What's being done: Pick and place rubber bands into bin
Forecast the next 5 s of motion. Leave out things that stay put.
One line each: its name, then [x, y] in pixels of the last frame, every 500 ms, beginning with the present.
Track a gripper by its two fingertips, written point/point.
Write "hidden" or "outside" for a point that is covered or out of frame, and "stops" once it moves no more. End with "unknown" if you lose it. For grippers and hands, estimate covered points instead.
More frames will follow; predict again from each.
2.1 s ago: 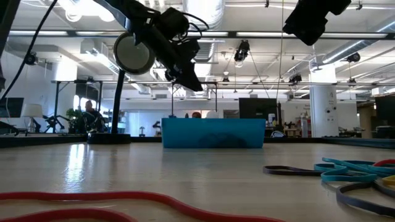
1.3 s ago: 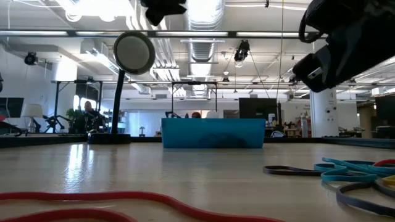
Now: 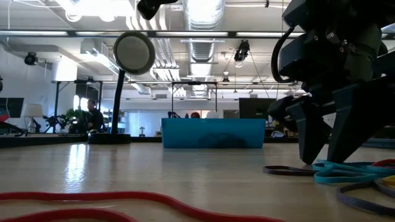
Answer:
teal rubber band: [344, 173] [336, 169] [337, 169] [321, 157] [277, 137] [266, 139] [275, 146] [280, 149] [285, 152] stops
teal rubber band: [361, 167] [354, 166] [348, 154] [309, 105] [276, 74] [284, 89] [304, 107] [325, 128] [345, 149] [353, 158] [353, 158]
robot's left gripper: outside [179, 1]/outside [178, 7]/outside [178, 7]/outside [182, 7]/outside [183, 7]/outside [192, 24]/[191, 14] [195, 28]/[194, 19] [195, 27]/[195, 17] stops
robot's right gripper: [332, 167]/[310, 167] [324, 170]/[321, 170] [322, 142]/[322, 142] [284, 66]/[284, 66] [268, 20]/[268, 20] [282, 52]/[282, 52] [329, 84]/[329, 84] outside [363, 98]/[351, 106] [318, 137]/[315, 137] [312, 146]/[310, 146]

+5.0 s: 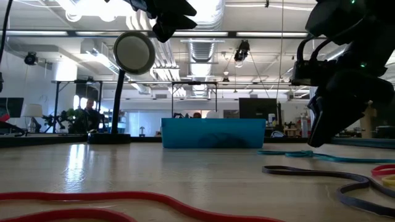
teal rubber band: [286, 154] [286, 154] [286, 154] [289, 152] [293, 150] [288, 130] [273, 83] hidden hidden hidden hidden
robot's left gripper: [196, 25]/[195, 15] [196, 25]/[195, 15] [196, 25]/[195, 15] [196, 25]/[195, 14] [196, 25]/[195, 15] [196, 25]/[195, 15] [198, 23]/[197, 12] [202, 16]/[201, 5] [202, 16]/[202, 5] [195, 22]/[191, 11] [184, 38]/[172, 18]
robot's right gripper: [312, 146]/[310, 146] [298, 143]/[297, 143] [303, 149]/[302, 149] [298, 157]/[297, 156] [297, 164]/[297, 164] [293, 125]/[293, 125] [272, 60]/[272, 60] [246, 80]/[246, 80] [226, 104]/[227, 105] [235, 85]/[235, 90] [284, 49]/[280, 59]

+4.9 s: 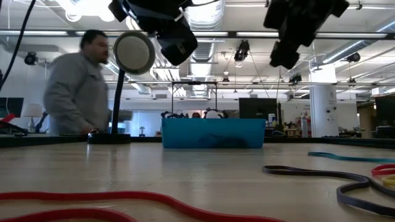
red rubber band: [120, 208] [120, 208] [120, 208] [120, 208] [115, 197] [122, 182] [143, 170] [155, 165] [174, 158] [198, 112] [200, 100]
robot's left gripper: [190, 36]/[180, 19] [181, 28]/outside [197, 87]/[182, 56] [183, 148]/[149, 139] [166, 196]/[135, 207] [162, 174]/[157, 184] [183, 164]/[178, 172] [200, 161]/[195, 166] [209, 153]/[209, 153] [220, 71]/[220, 71] [199, 81]/[199, 81]
robot's right gripper: [274, 58]/[271, 66] [324, 28]/[315, 40] [339, 26]/[327, 37] [347, 35]/[336, 44] [346, 36]/[337, 44] [345, 37]/[337, 43] [341, 39]/[335, 45] [341, 40]/[335, 45] [340, 40]/[335, 45] [337, 38]/[332, 43] [301, 36]/[298, 40]

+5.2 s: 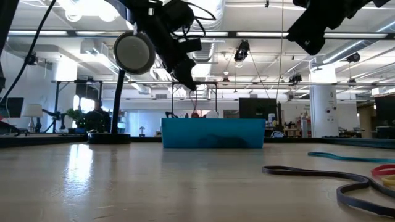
teal rubber band: [353, 158] [353, 158] [353, 158] [353, 158] [353, 158] [352, 156] [349, 155] [348, 154] [335, 145] [297, 111] [254, 80]
robot's left gripper: [193, 87]/[193, 87] [193, 88]/[194, 90] [197, 76]/[199, 76] [198, 62]/[200, 61] [200, 60]/[202, 59] [199, 60]/[202, 59] [199, 61]/[202, 60] [200, 60]/[202, 59] stops
robot's right gripper: [289, 35]/[287, 40] [276, 50]/[276, 55] [327, 101]/[323, 105] [365, 132]/[351, 136] [374, 158]/[353, 161] [356, 169]/[342, 161] [343, 167]/[332, 160] [339, 167]/[335, 165] [329, 152]/[329, 152] [293, 94]/[293, 94] [248, 66]/[248, 66]

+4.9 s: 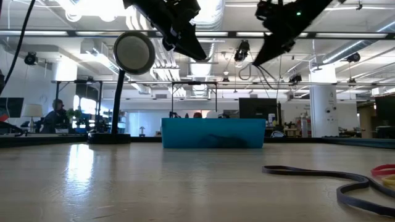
teal rubber band: [258, 74] [236, 102] hidden hidden hidden hidden hidden hidden hidden hidden hidden
teal rubber band: hidden hidden hidden hidden hidden hidden hidden hidden [355, 161] [339, 157] [341, 157]
robot's right gripper: [256, 66]/[256, 66] [231, 91]/[231, 91] [223, 104]/[224, 105] [245, 91]/[245, 95] [299, 63]/[297, 72] [368, 87]/[357, 94] outside [380, 165]/[368, 162] [327, 155]/[324, 153] [323, 153]/[321, 151] [347, 161]/[342, 161]

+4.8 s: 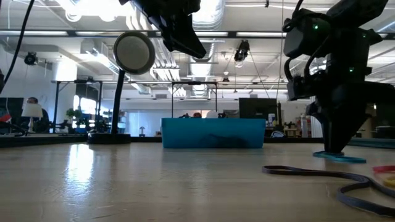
teal rubber band: [339, 157] [344, 155] [347, 157] [309, 124] [271, 91] [249, 72] hidden hidden hidden hidden hidden
robot's left gripper: [203, 57]/[204, 54] [196, 70]/[196, 68] [196, 70]/[197, 68] [196, 70]/[197, 68] [203, 63]/[204, 60] [206, 60]/[207, 56] [205, 60]/[206, 56] [203, 61]/[205, 57] [206, 53]/[203, 49] stops
robot's right gripper: [340, 162]/[337, 161] [356, 162]/[350, 162] [376, 165]/[368, 165] [363, 154]/[363, 154] [274, 62]/[274, 62] [239, 58]/[239, 58] [230, 95]/[230, 95] [230, 90]/[231, 91] [272, 69]/[270, 76] [329, 84]/[326, 91] outside

